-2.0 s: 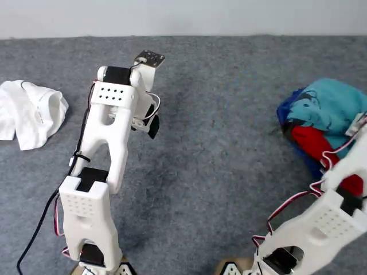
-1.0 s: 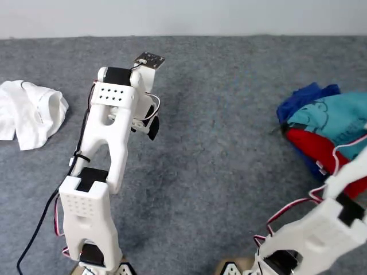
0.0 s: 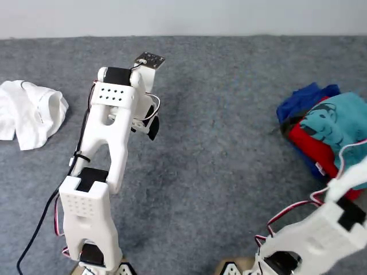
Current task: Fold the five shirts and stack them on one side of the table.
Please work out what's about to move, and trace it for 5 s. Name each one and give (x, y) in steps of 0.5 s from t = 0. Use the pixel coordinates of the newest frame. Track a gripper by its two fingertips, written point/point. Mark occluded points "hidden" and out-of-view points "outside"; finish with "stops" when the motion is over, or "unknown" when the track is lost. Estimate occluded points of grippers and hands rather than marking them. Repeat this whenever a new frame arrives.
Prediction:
white shirt: (30, 113) (30, 113) (30, 113) (30, 113) (30, 113) (30, 113) (30, 113) (30, 113) (30, 113) (30, 111) (85, 110)
teal printed shirt: (346, 137) (341, 139) (334, 143) (334, 140) (334, 137) (334, 137) (338, 134) stops
left gripper: (133, 131)/(153, 140) (133, 131)/(153, 140) (133, 131)/(153, 140) (133, 131)/(153, 140) (133, 131)/(153, 140) (133, 131)/(153, 140) (133, 135)/(152, 144) (104, 131)/(125, 137) (38, 129)/(69, 126) (44, 133)/(68, 132) (94, 107)/(107, 108)
right gripper: outside (333, 129)/(351, 137) (317, 131)/(334, 139) (318, 139)/(335, 147) (319, 147)/(336, 155) (354, 144)/(366, 154) (352, 146)/(366, 155) outside (366, 129)/(366, 137) (365, 120)/(366, 128) (351, 121)/(359, 128)

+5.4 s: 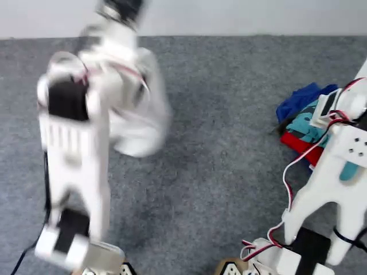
white shirt: (130, 109) (154, 158) (139, 173) (137, 175) (136, 175) (136, 175) (136, 175) (134, 165) (122, 162) (103, 166) (84, 170)
left gripper: (133, 86)/(138, 88) (110, 119)/(115, 122) (68, 145)/(83, 145) (126, 171)/(141, 180) (179, 187)/(189, 205) (197, 192)/(205, 212) (202, 201)/(205, 211) (190, 161)/(193, 165) (147, 137)/(150, 140) (91, 141)/(95, 143) (35, 145)/(40, 147)
right gripper: (339, 121)/(353, 127) (328, 121)/(341, 126) (303, 126)/(317, 128) (304, 142)/(318, 144) (317, 156)/(331, 160) (325, 164)/(338, 170) (328, 168)/(341, 174) (328, 168)/(341, 174) (298, 169)/(311, 171) (248, 170)/(261, 166) (199, 172)/(211, 161)

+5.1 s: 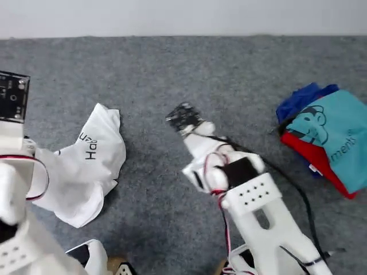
white shirt: (80, 171) (80, 171) (80, 171) (80, 172) (80, 171) (80, 170) (82, 169) (85, 169) stops
left gripper: (24, 146)/(29, 147) (32, 147)/(37, 148) (41, 147)/(45, 148) (49, 148)/(53, 149) (49, 148)/(53, 149) (49, 148)/(53, 149) (49, 148)/(53, 149) (51, 149)/(55, 150) (53, 150)/(57, 151) (56, 150)/(60, 151) (56, 150)/(61, 151)
right gripper: (189, 172)/(201, 160) (160, 178)/(171, 166) (132, 184)/(140, 171) (103, 190)/(110, 176) (102, 187)/(108, 174) (103, 176)/(107, 169) (118, 167)/(121, 160) (121, 164)/(126, 157) (124, 162)/(130, 153) (117, 157)/(126, 146) (115, 153)/(120, 147)

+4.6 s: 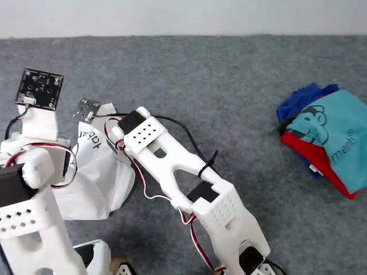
white shirt: (88, 170) (87, 170) (114, 149) (130, 143) (141, 173) (146, 184) (146, 184) (147, 182) (150, 174) (161, 151) (148, 179)
left gripper: (56, 150)/(61, 151) (56, 150)/(61, 151) (56, 150)/(61, 151) (56, 150)/(61, 151) (56, 150)/(61, 151) (56, 150)/(61, 151) (56, 150)/(61, 151) (56, 150)/(61, 151) (51, 145)/(57, 146) (26, 117)/(37, 117) (8, 154)/(11, 154)
right gripper: (115, 156)/(124, 145) (115, 152)/(119, 147) (130, 114)/(134, 111) (167, 103)/(173, 100) (188, 168)/(199, 162) (193, 198)/(208, 189) (187, 197)/(197, 191) (194, 171)/(199, 168) (218, 136)/(223, 133) (277, 112)/(285, 109) (314, 132)/(321, 131)

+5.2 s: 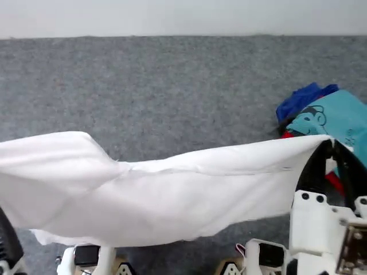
white shirt: (143, 190) (119, 179) (83, 170) (57, 176) (111, 160) (146, 174) (163, 185) (154, 188) (145, 192) (140, 194) (140, 194)
left gripper: (0, 169)/(0, 169) (0, 158)/(0, 158) (0, 89)/(0, 89) (21, 84)/(23, 84) (123, 60)/(130, 63) (190, 89)/(195, 94) (203, 96)/(207, 100) (174, 106)/(178, 110) (144, 116)/(148, 120) (126, 122)/(131, 125) (126, 122)/(131, 125)
right gripper: (329, 139)/(335, 139) (314, 127)/(320, 127) (319, 107)/(328, 107) (268, 123)/(287, 118) (241, 134)/(263, 126) (240, 136)/(262, 128) (234, 143)/(255, 134) (218, 156)/(237, 147) (202, 169)/(219, 159) (191, 180)/(205, 170) (187, 188)/(196, 179)

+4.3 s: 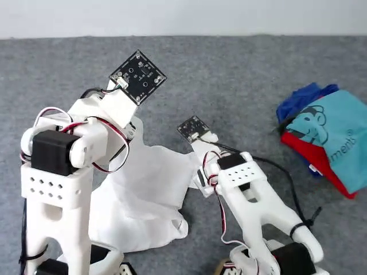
white shirt: (140, 194) (140, 194) (140, 194) (153, 189) (175, 149) (170, 143) (161, 143) (157, 143) (169, 126) (174, 103) (174, 107)
left gripper: (126, 122)/(131, 125) (126, 122)/(131, 125) (126, 122)/(131, 125) (126, 121)/(131, 124) (118, 90)/(124, 92) (78, 68)/(86, 70) (39, 53)/(49, 56) (35, 38)/(46, 40) (81, 6)/(93, 7) (110, 2)/(118, 4) (124, 26)/(129, 27)
right gripper: (193, 177)/(208, 167) (188, 185)/(199, 175) (186, 189)/(190, 185) (215, 151)/(220, 148) (241, 116)/(246, 113) (280, 118)/(290, 116) (305, 121)/(319, 120) (302, 110)/(316, 109) (292, 80)/(303, 78) (271, 48)/(279, 46) (253, 60)/(259, 58)

